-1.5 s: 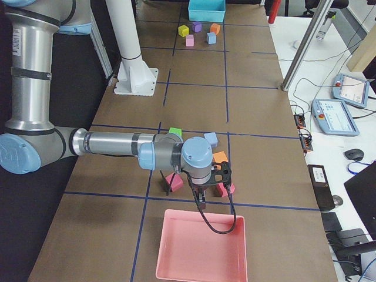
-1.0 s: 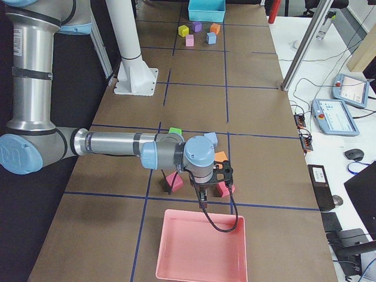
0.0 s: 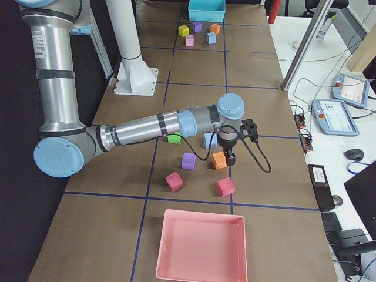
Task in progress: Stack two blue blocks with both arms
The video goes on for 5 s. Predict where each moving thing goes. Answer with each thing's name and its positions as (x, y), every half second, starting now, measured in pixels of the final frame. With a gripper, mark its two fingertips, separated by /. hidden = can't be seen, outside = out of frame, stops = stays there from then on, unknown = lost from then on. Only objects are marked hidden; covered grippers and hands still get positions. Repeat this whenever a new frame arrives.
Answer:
light blue block: (210, 140) (210, 140) (210, 140) (210, 140) (212, 131) (215, 121) (217, 111) (216, 102) (214, 92) (212, 83) (211, 81)
robot's right gripper: (223, 145)/(228, 163) (224, 129)/(228, 145) (217, 123)/(221, 137) (212, 128)/(215, 141) (209, 134)/(213, 147) (208, 138)/(211, 146) (216, 114)/(217, 121) (217, 86)/(217, 92) (212, 78)/(212, 83) stops

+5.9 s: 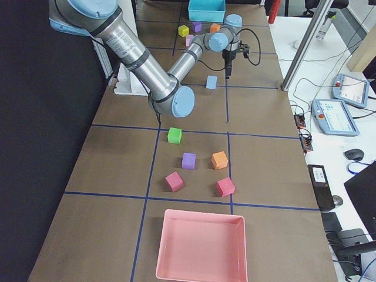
light blue block: hidden (211, 38) (211, 38) (211, 38) (211, 38) (211, 38) (211, 38) (212, 40) (215, 44) (218, 48) (219, 55)
robot's left gripper: outside outside/(214, 3) (214, 10)/(216, 15) (211, 25)/(215, 31) (213, 31)/(216, 36) (212, 33)/(215, 39) (209, 35)/(212, 41) (207, 38)/(210, 44) (211, 40)/(212, 44) (216, 48)/(217, 52) (215, 56)/(215, 60)
robot's right gripper: (226, 70)/(227, 80) (233, 103)/(240, 116) (221, 151)/(232, 167) (210, 168)/(220, 187) (209, 168)/(219, 187) (208, 169)/(218, 188) stops

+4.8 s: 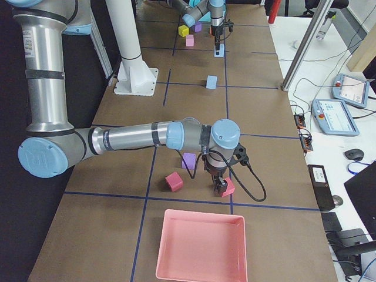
light blue block: (219, 51) (218, 60) (217, 69) (214, 73) (212, 74) stops
robot's left gripper: (217, 52)/(217, 56) (216, 64)/(216, 69) (215, 71)/(214, 76) (212, 73)/(211, 78) (210, 74)/(209, 79) (210, 75)/(208, 80) (210, 72)/(209, 80) (213, 59)/(213, 67) (221, 34)/(219, 41) (222, 5)/(220, 10) outside
robot's right gripper: (207, 170)/(216, 189) (206, 171)/(215, 190) (204, 172)/(214, 191) (204, 172)/(213, 192) (204, 172)/(213, 192) (204, 172)/(213, 192) (204, 172)/(213, 192) (204, 172)/(213, 192) (201, 175)/(209, 195) stops

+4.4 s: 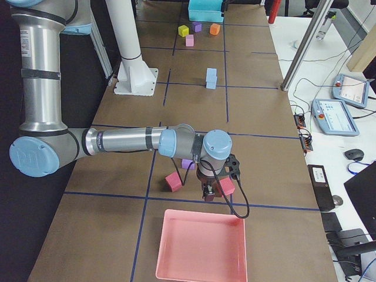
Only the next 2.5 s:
robot's left gripper: (224, 12)/(221, 18) outside/(213, 0) outside stops

